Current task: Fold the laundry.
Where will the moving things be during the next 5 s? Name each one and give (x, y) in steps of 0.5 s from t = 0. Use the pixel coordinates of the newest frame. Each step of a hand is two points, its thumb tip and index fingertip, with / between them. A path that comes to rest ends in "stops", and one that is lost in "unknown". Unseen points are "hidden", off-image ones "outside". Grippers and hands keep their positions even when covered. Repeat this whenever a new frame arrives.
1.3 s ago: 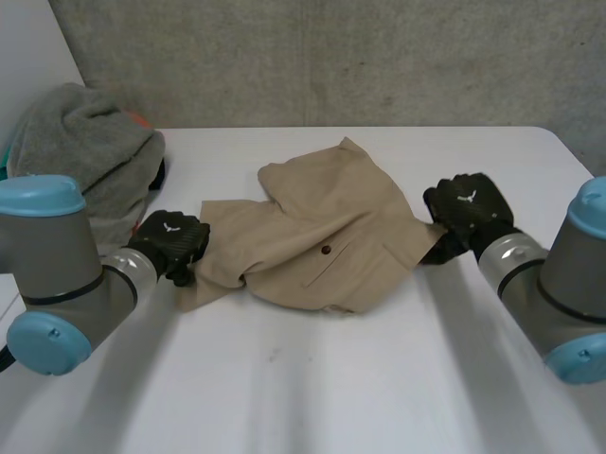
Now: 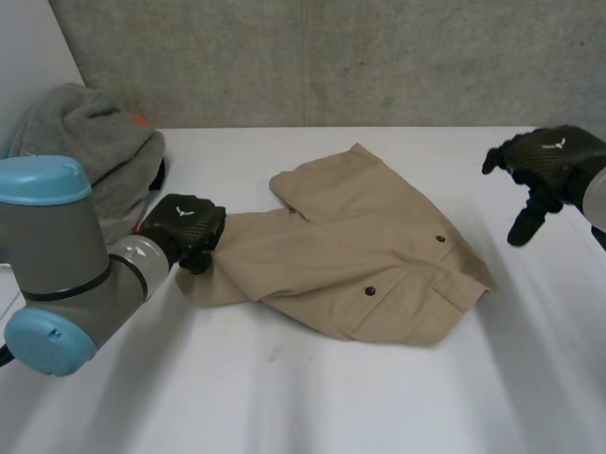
khaki shorts: (345, 255) (343, 254) (342, 249) (348, 239) (353, 269) (358, 299) (359, 297) (360, 296) (308, 268) (305, 270) (302, 266)
left black-gloved robot hand: (202, 268)/(211, 251) (203, 265)/(213, 248) (206, 261)/(215, 244) (210, 249)/(218, 227) (204, 199)/(212, 153) (198, 149)/(205, 78) (237, 222)/(248, 175) (276, 295)/(291, 271) (205, 174)/(211, 159) (205, 198)/(231, 117) (240, 304)/(267, 249)
right black-gloved robot hand: (515, 241)/(486, 171) (437, 298)/(412, 236) (379, 330)/(359, 280) (397, 265)/(384, 235) (395, 221)/(386, 170) (392, 176)/(388, 106) (442, 238)/(410, 168) (491, 300)/(433, 230) (481, 316)/(419, 252) (452, 293)/(419, 268) (443, 285)/(414, 259)

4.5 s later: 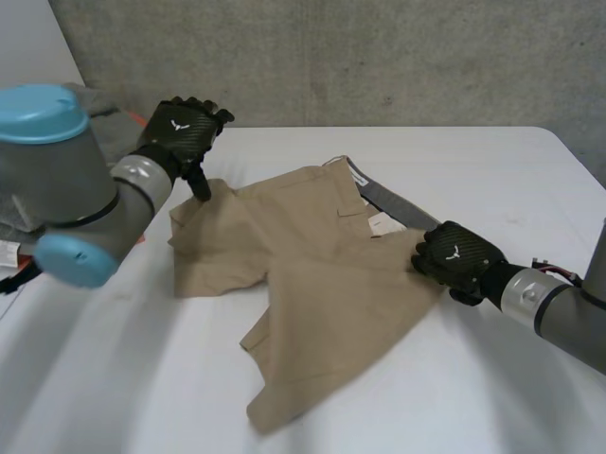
khaki shorts: (305, 270) (302, 266) (307, 255) (314, 230) (255, 167) (225, 163) (251, 220) (329, 272) (324, 254) (319, 235) (314, 217)
left black-gloved robot hand: (205, 198)/(231, 117) (240, 304)/(267, 249) (257, 350)/(282, 313) (216, 202)/(230, 175) (183, 132)/(193, 103) (187, 137)/(198, 103) (213, 184)/(224, 151) (216, 270)/(227, 246) (208, 283)/(220, 256) (200, 296)/(213, 267) (192, 309)/(206, 277)
right black-gloved robot hand: (452, 293)/(419, 268) (443, 285)/(414, 259) (450, 261)/(426, 237) (439, 198)/(421, 182) (408, 147)/(392, 127) (376, 188)/(362, 151) (359, 265)/(347, 215) (468, 236)/(448, 208) (443, 248)/(425, 221) (419, 261)/(402, 235) (395, 273)/(380, 248)

